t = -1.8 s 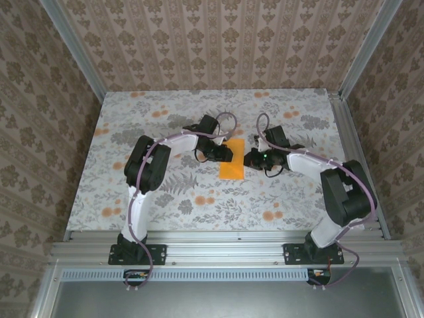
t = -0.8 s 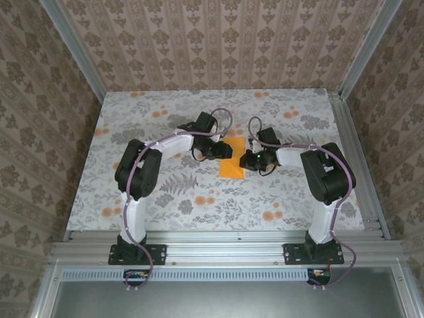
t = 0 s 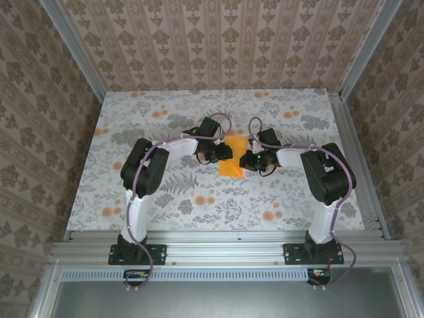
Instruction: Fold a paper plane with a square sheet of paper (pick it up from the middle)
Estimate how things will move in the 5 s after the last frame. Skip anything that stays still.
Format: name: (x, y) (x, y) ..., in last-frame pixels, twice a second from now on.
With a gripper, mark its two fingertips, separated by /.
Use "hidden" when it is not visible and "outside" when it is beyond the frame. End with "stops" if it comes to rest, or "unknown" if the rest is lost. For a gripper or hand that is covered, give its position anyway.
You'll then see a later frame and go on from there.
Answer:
orange folded paper: (234, 157) (234, 157) (234, 154) (235, 149) (237, 143) (243, 141) (247, 145) (243, 157) (239, 164) stops
robot's left gripper: (225, 160)/(231, 159) (227, 159)/(229, 159) (229, 157)/(229, 157) (233, 144)/(233, 144) (233, 142)/(233, 142) (228, 143)/(232, 141) (207, 136)/(215, 131) (188, 136)/(196, 131) (189, 140)/(197, 134) (225, 158)/(231, 157) (232, 169)/(234, 169)
robot's right gripper: (239, 166)/(240, 167) (239, 166)/(240, 167) (240, 161)/(246, 164) (242, 157)/(249, 165) (240, 146)/(242, 153) (242, 152)/(242, 153) (260, 147)/(261, 147) (245, 165)/(248, 164) (227, 173)/(238, 171) (254, 168)/(266, 171) (254, 170)/(264, 175)

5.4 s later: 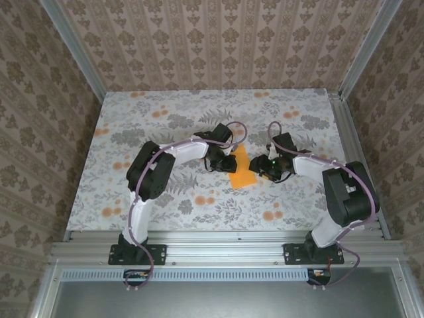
orange folded paper: (240, 166) (240, 166) (238, 165) (236, 165) (230, 162) (226, 162) stops
robot's left gripper: (231, 173)/(233, 173) (230, 172)/(232, 172) (229, 172)/(232, 172) (229, 171)/(231, 171) (230, 171)/(232, 171) (221, 153)/(223, 153) (214, 157)/(216, 157) (217, 161)/(219, 161) stops
robot's right gripper: (250, 170)/(259, 175) (245, 174)/(254, 179) (245, 171)/(249, 174) (243, 169)/(244, 170) (238, 168)/(239, 169) (239, 169)/(239, 169) (240, 171)/(240, 171) (237, 169)/(237, 169) (227, 168)/(227, 168) stops

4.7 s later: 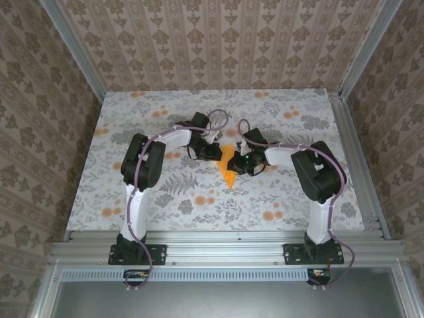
robot's left gripper: (219, 162)/(220, 162) (219, 162)/(221, 162) (220, 162)/(221, 162) (220, 162)/(221, 162) (220, 162)/(222, 162) (220, 162)/(222, 162) (222, 160)/(224, 160) (227, 168)/(228, 168) (226, 171)/(227, 171) stops

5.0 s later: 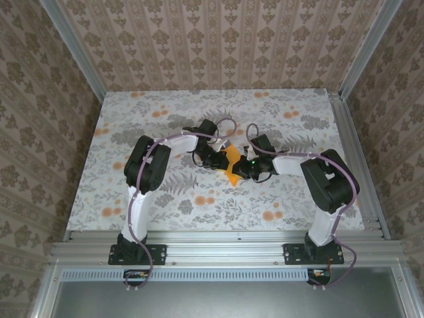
robot's right gripper: (231, 174)/(232, 175) (231, 176)/(232, 177) (232, 181)/(233, 182) (232, 184)/(233, 184) (232, 186)/(233, 187) (238, 188)/(239, 188) (233, 165)/(233, 165) (234, 166)/(234, 166) (240, 159)/(240, 159) (240, 159)/(241, 160) (234, 177)/(235, 177)

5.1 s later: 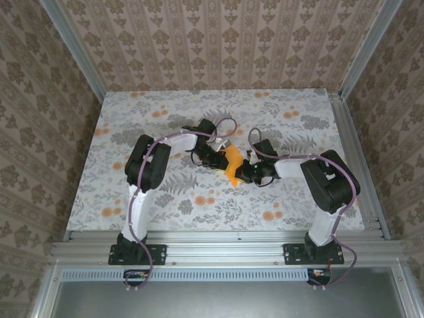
robot's right gripper: (234, 178)/(235, 178) (239, 179)/(241, 180) (236, 159)/(239, 161) (237, 161)/(241, 164) (236, 161)/(241, 164) (234, 159)/(238, 161) (233, 160)/(238, 162) (235, 160)/(240, 163) stops

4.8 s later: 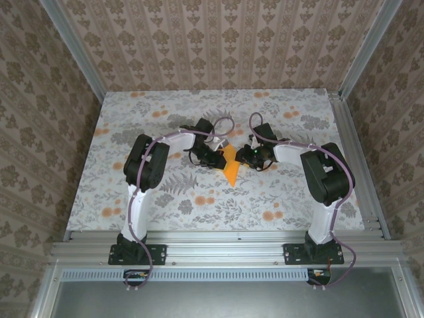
robot's right gripper: (236, 161)/(241, 164) (234, 162)/(239, 164) (233, 162)/(236, 164) (231, 165)/(232, 165) (229, 165)/(231, 166) (229, 165)/(231, 166) (227, 166)/(227, 166) (225, 167)/(226, 167) (225, 166)/(227, 167) (225, 162)/(227, 164) (231, 167)/(232, 167)

